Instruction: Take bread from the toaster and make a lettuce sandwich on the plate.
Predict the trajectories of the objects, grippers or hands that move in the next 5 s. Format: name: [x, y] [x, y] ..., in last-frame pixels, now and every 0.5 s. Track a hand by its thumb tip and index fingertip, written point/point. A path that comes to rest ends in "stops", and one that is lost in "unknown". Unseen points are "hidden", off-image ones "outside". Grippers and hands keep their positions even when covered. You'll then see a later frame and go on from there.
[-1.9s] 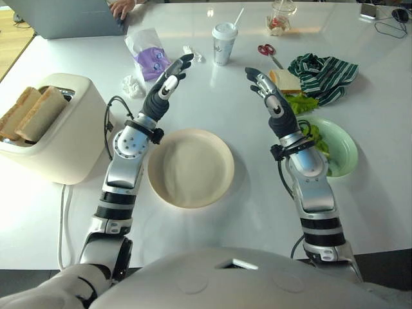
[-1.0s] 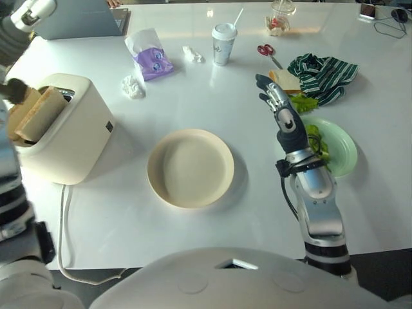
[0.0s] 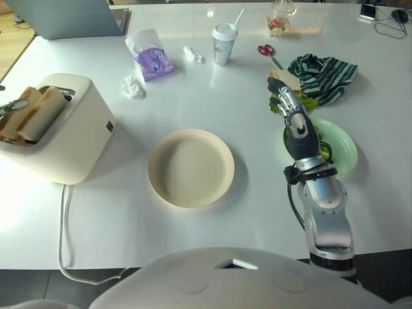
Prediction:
white bread slice: [21, 115] [11, 103] [3, 61] [175, 57] [196, 153] [196, 158] [196, 164] stops
white bread slice: [42, 115] [31, 114] [35, 117] hidden [34, 117] stops
green lettuce leaf: [309, 145] [309, 145] [309, 145] [306, 144] [312, 148] [315, 149] [318, 150] [314, 149] [309, 148] [305, 147] [309, 146]
left robot hand: [28, 102]/[5, 88] [11, 117]/[10, 94] outside [161, 37]/[161, 12] [194, 135]/[189, 126] [194, 138]/[190, 128] [194, 140]/[190, 130] [188, 121]/[184, 105] [181, 98]/[177, 74] [176, 86]/[171, 57] [178, 97]/[172, 66]
right robot hand: [296, 116]/[268, 79] [298, 114]/[269, 77] [305, 106]/[277, 70] [301, 151]/[312, 120] [288, 142]/[290, 117] [302, 150]/[301, 126] [315, 157]/[311, 136] [301, 152]/[294, 131] [281, 143]/[271, 121] [280, 150]/[277, 117] [293, 158]/[297, 130]

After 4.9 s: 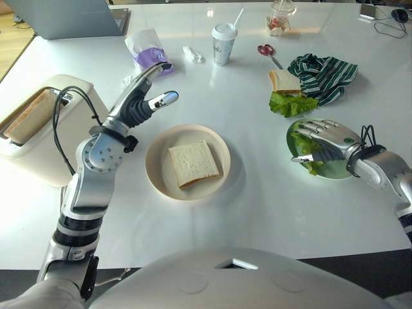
green lettuce leaf: [308, 147] [310, 145] [315, 145] [318, 140] [292, 125] [234, 131] [210, 145] [210, 150] [210, 150] [200, 155] [188, 159]
left robot hand: [178, 95]/[172, 65] [178, 102]/[172, 71] [178, 108]/[171, 77] [178, 111]/[171, 80] [179, 107]/[170, 74] [126, 85]/[103, 42] [67, 109]/[46, 71] [51, 117]/[19, 89] [44, 102]/[6, 71] [50, 125]/[26, 102] [42, 127]/[27, 104]
right robot hand: [292, 160]/[295, 131] [297, 153]/[304, 125] [308, 147]/[313, 126] [318, 137]/[315, 125] [294, 124]/[287, 109] [235, 129]/[226, 118] [211, 143]/[201, 135] [212, 149]/[201, 140] [212, 151]/[202, 142] [200, 153]/[191, 144] [189, 176]/[175, 147]

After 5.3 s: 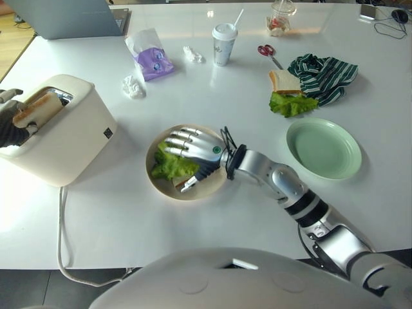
white bread slice: [37, 115] [43, 106] [113, 118] [184, 130] [190, 150] [185, 152] [186, 155] [188, 159] [189, 162] [187, 158] [188, 158]
green lettuce leaf: [180, 162] [180, 162] [180, 162] [180, 162] [180, 162] [180, 163] [181, 165] [183, 168] stops
left robot hand: [37, 128]/[27, 106] [42, 101]/[31, 81] [110, 107]/[102, 92] [179, 114]/[174, 103] [185, 133]/[181, 124] [179, 137]/[175, 128] [175, 130]/[168, 115] [172, 120]/[162, 100] [165, 104]/[151, 79] [122, 21]/[103, 1] [117, 80]/[133, 65]
right robot hand: [182, 191]/[164, 149] [199, 157]/[188, 114] [219, 163]/[201, 117] [240, 169]/[214, 121] [214, 205]/[189, 162] [209, 206]/[189, 169] [207, 207]/[188, 172] [206, 207]/[186, 175] [204, 207]/[184, 176] [206, 183]/[176, 156] [228, 171]/[185, 153]

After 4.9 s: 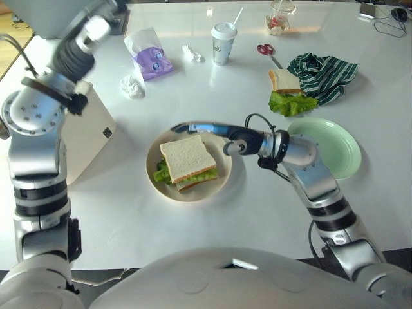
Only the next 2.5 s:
white bread slice: [193, 167] [193, 167] [194, 150] [196, 106] stops
white bread slice: [188, 158] [188, 158] [189, 141] [192, 98] stops
green lettuce leaf: [183, 168] [183, 168] [186, 151] [192, 108] stops
beige plate: [189, 164] [189, 164] [190, 146] [192, 101] stops
left robot hand: [106, 22]/[122, 4] [148, 240]/[161, 235] [166, 210]/[173, 205] [169, 140]/[173, 134] [186, 84]/[187, 57] [126, 68]/[169, 40]
right robot hand: [226, 151]/[171, 129] [233, 226]/[222, 218] [224, 203]/[214, 196] [211, 136]/[209, 126] [225, 110]/[223, 89] [267, 100]/[245, 61]

